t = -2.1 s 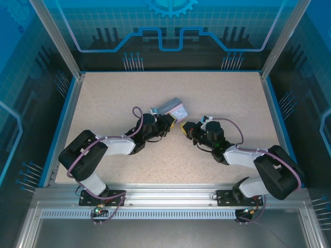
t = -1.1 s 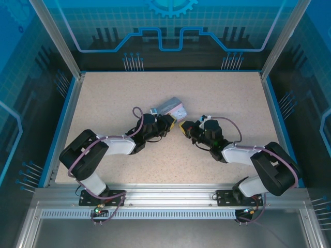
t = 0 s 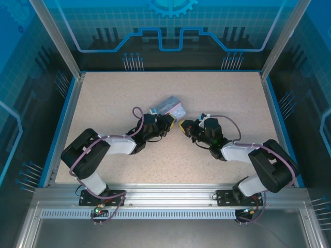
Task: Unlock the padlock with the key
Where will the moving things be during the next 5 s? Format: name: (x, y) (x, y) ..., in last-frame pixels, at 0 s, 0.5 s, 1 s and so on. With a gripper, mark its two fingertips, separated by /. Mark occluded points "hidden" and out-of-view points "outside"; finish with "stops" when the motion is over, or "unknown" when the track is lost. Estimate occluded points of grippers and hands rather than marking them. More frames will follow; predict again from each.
light blue cartoon tin box: (170, 110) (168, 110) (166, 109) stops
robot's right gripper: (180, 123)/(180, 123) (179, 123)/(179, 123) (177, 121)/(177, 121) stops

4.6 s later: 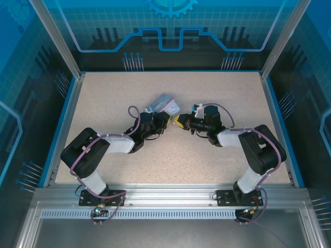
light blue cartoon tin box: (163, 107) (164, 108) (164, 107) (165, 108) (166, 108) (167, 109) (167, 109) (167, 109) (169, 110) (170, 112) (171, 116)
small metal padlock: (171, 117) (172, 118) (171, 118) (172, 118) (172, 118) (173, 119) (173, 119) (174, 120) (175, 122) (177, 124) hidden
small silver key: (173, 120) (175, 121) (174, 120) (174, 121) (174, 121) (174, 122) (174, 123) (176, 123) (178, 124) (181, 124) (185, 125)
robot's left gripper: (171, 118)/(171, 116) (171, 119)/(172, 118) (171, 119)/(171, 117) (170, 119)/(171, 118) (171, 120)/(171, 118) (173, 120)/(173, 119) (173, 122)/(173, 120) (173, 122)/(173, 120) (177, 125)/(177, 124) (176, 127)/(176, 125) (175, 133)/(176, 132)
robot's right gripper: (175, 119)/(175, 119) (176, 120)/(177, 120) (175, 120)/(175, 120) (175, 120)/(175, 120) (175, 121)/(175, 121) (176, 123)/(176, 123) (176, 124)/(176, 124) (178, 123)/(178, 123) (180, 120)/(180, 120) (181, 122)/(182, 122) (186, 125)/(186, 125)

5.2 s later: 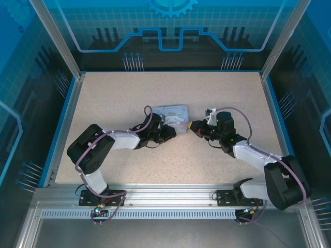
small silver key: (187, 126) (187, 126) (186, 124) (185, 121) (185, 120) (185, 119) (185, 118) (185, 117) (185, 114) (185, 112) (185, 110)
robot's left gripper: (174, 135)/(176, 134) (167, 140)/(177, 136) (174, 126)/(179, 121) (179, 125)/(182, 120) (181, 125)/(183, 121) (182, 123)/(183, 120) (183, 120)/(183, 119) (183, 118)/(183, 118) (181, 107)/(181, 107) (182, 112)/(182, 112) (182, 112)/(182, 112)
robot's right gripper: (188, 125)/(188, 125) (190, 128)/(190, 128) (186, 123)/(186, 123) (187, 118)/(187, 118) (186, 117)/(186, 117) (186, 117)/(186, 117) (186, 116)/(186, 116) (190, 109)/(194, 118) (193, 109)/(195, 112) (189, 107)/(191, 110) (185, 110)/(186, 111)

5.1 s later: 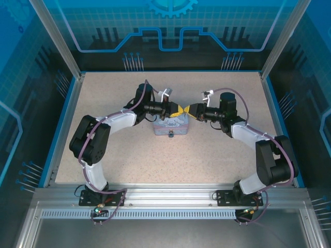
light blue cartoon tin box: (171, 120) (171, 120) (171, 120) (171, 120) (171, 120) (171, 120) (171, 120) (171, 119) (171, 114) (170, 111) (171, 111)
small metal padlock: (171, 134) (171, 134) (171, 134) (171, 134) (171, 134) (171, 134) (171, 134) (171, 132) (169, 126) (168, 123) (168, 122)
small silver key: (185, 110) (185, 111) (185, 111) (185, 111) (184, 111) (183, 114) (182, 118) (180, 119) (179, 115) (178, 112) (178, 112)
robot's left gripper: (182, 112)/(182, 112) (183, 111)/(183, 111) (183, 111)/(183, 111) (183, 111)/(183, 111) (183, 111)/(183, 111) (170, 118)/(174, 113) (164, 140)/(173, 139) (166, 134)/(175, 135) (170, 127)/(179, 128) (170, 125)/(177, 124) (169, 127)/(175, 125)
robot's right gripper: (185, 110)/(186, 111) (185, 112)/(186, 113) (185, 111)/(186, 112) (186, 111)/(187, 112) (187, 111)/(187, 111) (189, 117)/(189, 117) (183, 122)/(183, 122) (181, 119)/(181, 119) (180, 113)/(180, 113) stops

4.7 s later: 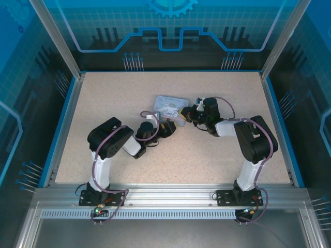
small metal padlock: (168, 122) (168, 122) (168, 122) (168, 122) (168, 122) (168, 122) hidden hidden hidden hidden (178, 117)
small silver key: (178, 112) (178, 112) (178, 112) (178, 112) (178, 112) (178, 112) (181, 111) (184, 117) (185, 127) (184, 127) (183, 125)
robot's left gripper: (169, 126)/(176, 124) (170, 126)/(176, 125) (171, 125)/(176, 124) (170, 126)/(173, 125) (170, 125)/(172, 125) (171, 125)/(173, 124) (172, 128)/(173, 127) (174, 127)/(175, 126) (176, 122)/(176, 121) (176, 119)/(176, 118) (177, 119)/(177, 117)
robot's right gripper: (180, 112)/(180, 112) (180, 112)/(180, 112) (180, 112)/(180, 112) (180, 112)/(180, 112) (180, 112)/(180, 112) (180, 112)/(180, 112) (180, 112)/(180, 112) (188, 116)/(188, 116) (188, 131)/(188, 131) (186, 128)/(186, 128) (185, 125)/(185, 125)

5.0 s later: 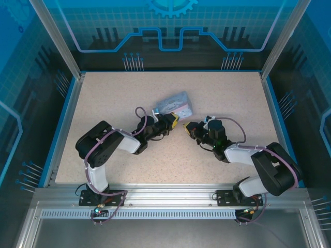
light blue cartoon tin box: (175, 107) (175, 107) (174, 107) (173, 106) (172, 106) (171, 105) (170, 105) (169, 104) (168, 106) (171, 108) (173, 109)
small metal padlock: (178, 117) (178, 117) (178, 117) (177, 116) (176, 116) (175, 116) (174, 116) (173, 115) (172, 118) stops
small silver key: (183, 125) (182, 122) (181, 121) (179, 120) (178, 119) (177, 119) (176, 118) (175, 117) (174, 120) (173, 123) (174, 125)
robot's left gripper: (177, 119)/(177, 117) (177, 118)/(177, 117) (177, 118)/(177, 117) (176, 118)/(176, 117) (176, 117)/(176, 116) (175, 118)/(175, 116) (175, 118)/(175, 116) (173, 117)/(173, 116) (172, 121)/(173, 120) (173, 124)/(173, 123) (173, 125)/(174, 125)
robot's right gripper: (185, 125)/(185, 125) (184, 123)/(184, 123) (183, 121)/(183, 121) (182, 121)/(182, 121) (181, 120)/(181, 120) (180, 120)/(180, 120) (178, 119)/(178, 119) (176, 118)/(176, 118) (175, 122)/(175, 122) (175, 125)/(175, 125) (175, 127)/(175, 127)

